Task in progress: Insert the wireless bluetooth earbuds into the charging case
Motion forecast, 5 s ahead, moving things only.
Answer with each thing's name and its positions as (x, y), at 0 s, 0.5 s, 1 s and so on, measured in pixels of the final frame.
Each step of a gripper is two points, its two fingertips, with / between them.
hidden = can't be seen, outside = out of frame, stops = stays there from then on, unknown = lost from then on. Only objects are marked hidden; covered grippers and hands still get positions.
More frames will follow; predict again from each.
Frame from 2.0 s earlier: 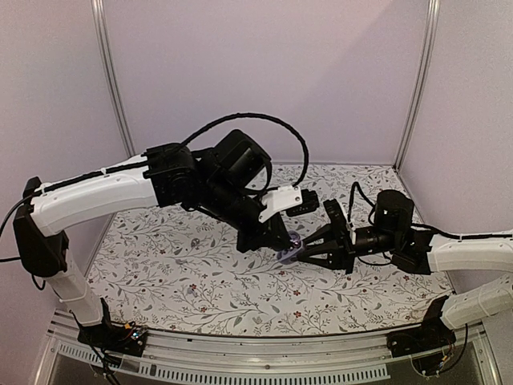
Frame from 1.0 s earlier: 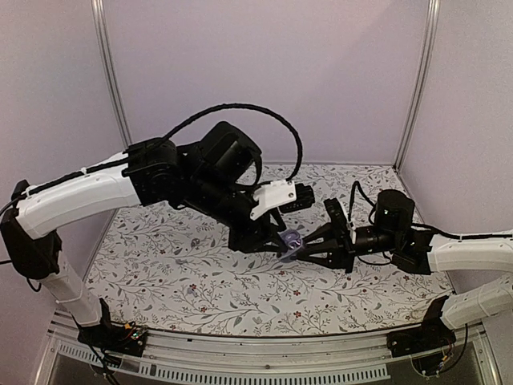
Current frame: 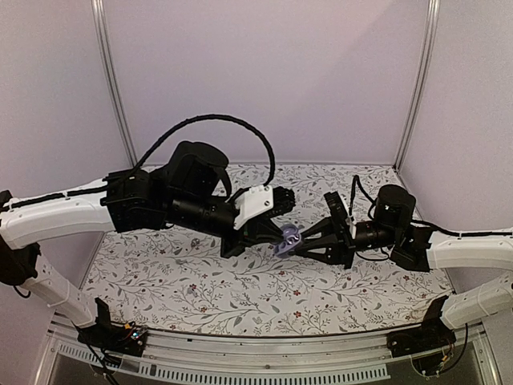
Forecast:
glossy purple charging case: (287, 241) (283, 241) (283, 241) (289, 232) (293, 232) (298, 232) (299, 233) (299, 233) (298, 234) (298, 234) (306, 212)
shiny purple clip earbud: (293, 239) (290, 239) (291, 239) (296, 231) (301, 231) (305, 232) (306, 233) (306, 233) (306, 233) (306, 233) (312, 213)
robot's left gripper: (282, 236)/(282, 239) (283, 237)/(283, 240) (284, 243)/(284, 244) (214, 171)/(231, 187) (180, 213)/(191, 218) (183, 234)/(189, 238) (189, 235)/(194, 239) (192, 241)/(196, 244) (193, 241)/(195, 243) (195, 241)/(195, 241) (200, 210)/(201, 210)
robot's right gripper: (296, 251)/(294, 242) (292, 251)/(290, 243) (291, 253)/(289, 245) (302, 235)/(301, 228) (308, 236)/(308, 229) (309, 241)/(308, 233) (309, 242)/(308, 234) (309, 243)/(308, 235) (309, 244)/(308, 236) (309, 244)/(307, 236) (314, 218)/(316, 209)

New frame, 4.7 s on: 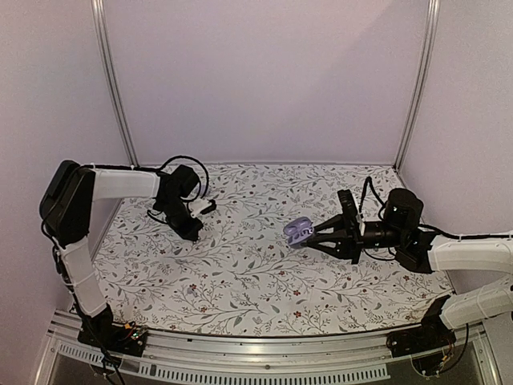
glossy purple charging case: (298, 233) (312, 193) (312, 174) (311, 169) (309, 171) (306, 173) (307, 173) (306, 174) (305, 176) stops
shiny purple clip earbud: (305, 232) (318, 197) (317, 179) (314, 176) (311, 177) (307, 180) (308, 179) (307, 181) (305, 182) hidden hidden
shiny purple clip earbud: hidden (216, 160) (243, 150) (275, 159) (291, 165) (296, 167) (297, 169) (297, 170) (297, 171) (297, 175) (295, 179)
robot's left gripper: (195, 239)/(195, 239) (209, 171)/(209, 171) (236, 147)/(236, 147) (280, 160)/(280, 160) (290, 167)/(291, 167) (294, 169)/(294, 168) (293, 171)/(293, 171) (293, 171)/(293, 171) (294, 172)/(294, 172) (294, 175)/(295, 175) (293, 181)/(293, 181)
robot's right gripper: (308, 241)/(308, 233) (317, 203)/(320, 194) (314, 184)/(321, 176) (310, 183)/(317, 174) (308, 183)/(315, 175) (305, 186)/(312, 179) (307, 185)/(314, 177) (306, 185)/(314, 178) (304, 188)/(311, 180) stops

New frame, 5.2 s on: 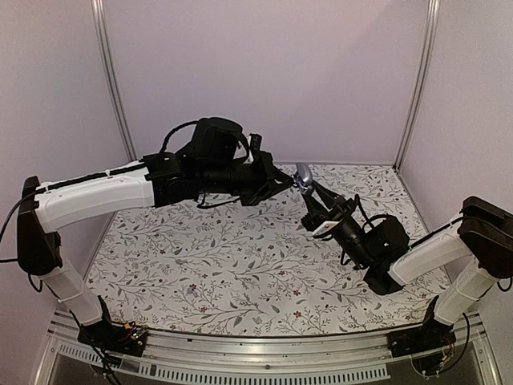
glossy purple charging case: (303, 179) (302, 182) (299, 188) (297, 190) (297, 192) (297, 192) (296, 192) (296, 193) (294, 194) (292, 195) (298, 184)
shiny purple clip earbud: (294, 180) (296, 184) (292, 184) (290, 187) (288, 186) (289, 189) (289, 189) (289, 190) (287, 192) (285, 193) (291, 184)
robot's left gripper: (292, 183)/(292, 183) (294, 185)/(294, 185) (289, 186)/(289, 185) (285, 188)/(286, 187) (284, 185)/(284, 185) (285, 187)/(285, 187) (284, 188)/(285, 188) (284, 189)/(284, 189) (283, 190)/(283, 190) (278, 195)/(284, 188) (258, 190)/(268, 176)
robot's right gripper: (303, 190)/(310, 183) (301, 194)/(308, 187) (299, 199)/(306, 192) (297, 201)/(304, 193) (297, 204)/(303, 196) (297, 203)/(304, 195) (297, 203)/(303, 195) stops

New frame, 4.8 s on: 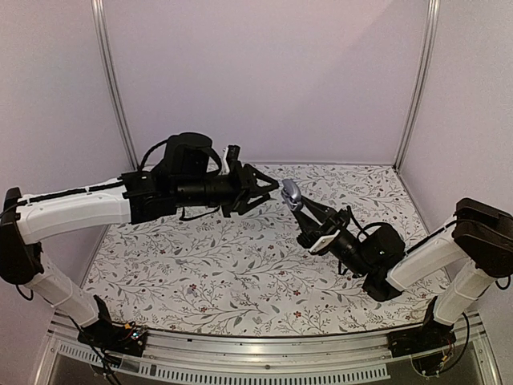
glossy purple charging case: (292, 195) (309, 163) (300, 195) (291, 221) (285, 230) (289, 230) (294, 217) (299, 201) (285, 210) (278, 219) (279, 221)
shiny purple clip earbud: hidden (313, 170) (307, 197) (301, 218) (294, 226) hidden hidden hidden hidden hidden hidden
shiny purple clip earbud: (285, 194) (301, 164) (293, 199) (285, 228) (281, 238) hidden hidden hidden hidden hidden hidden
robot's left gripper: (269, 194)/(277, 183) (211, 165)/(232, 150) (204, 150)/(231, 161) (239, 174)/(261, 197) (260, 181)/(281, 211) (265, 185)/(287, 216) (260, 179)/(284, 208) (218, 178)/(245, 186) (206, 192)/(232, 196) (184, 191)/(210, 188) (178, 183)/(202, 183)
robot's right gripper: (292, 207)/(298, 199) (309, 177)/(316, 169) (309, 198)/(310, 189) (302, 234)/(298, 225) (299, 238)/(295, 230) (299, 234)/(296, 227) (302, 221)/(300, 215) (309, 201)/(311, 200) (290, 211)/(292, 212) (279, 218)/(284, 219) (289, 208)/(305, 209)

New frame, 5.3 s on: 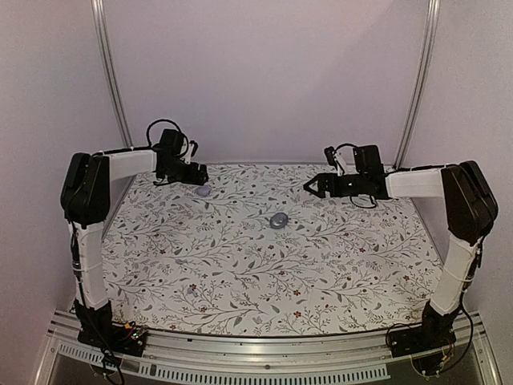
light lavender charging case: (204, 191) hidden hidden hidden (264, 229) hidden hidden hidden hidden hidden (277, 231)
robot's left gripper: (185, 178)/(207, 180) (192, 191)/(210, 194) (198, 190)/(209, 193) (207, 201)/(218, 205) (244, 211)/(255, 224) (275, 229)/(283, 249) (279, 224)/(287, 243) (279, 223)/(287, 242) (278, 221)/(287, 240) (274, 219)/(286, 242) (249, 202)/(270, 236)
robot's right gripper: (304, 187)/(321, 187) (311, 180)/(327, 178) (312, 180)/(328, 178) (314, 186)/(330, 184) (315, 199)/(325, 199) (300, 222)/(304, 222) (296, 229)/(298, 229) (287, 236)/(289, 236) (280, 237)/(281, 237) stops

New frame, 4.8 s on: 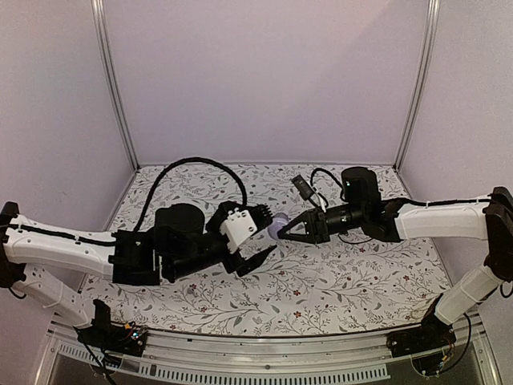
light lavender charging case: (277, 229) (276, 233) (276, 236) (274, 236) (278, 243) (286, 246) stops
robot's left gripper: (254, 210)/(274, 246) (248, 201)/(268, 231) (257, 206)/(275, 234) (243, 190)/(263, 214) (202, 190)/(223, 200) (158, 248)/(176, 242) (177, 277)/(190, 273) (188, 295)/(199, 293) (196, 289)/(208, 288) (195, 285)/(210, 287) (197, 281)/(210, 289)
robot's right gripper: (279, 235)/(279, 234) (278, 240)/(277, 236) (276, 245)/(275, 241) (275, 248)/(275, 244) (280, 253)/(279, 249) (290, 259)/(290, 253) stops

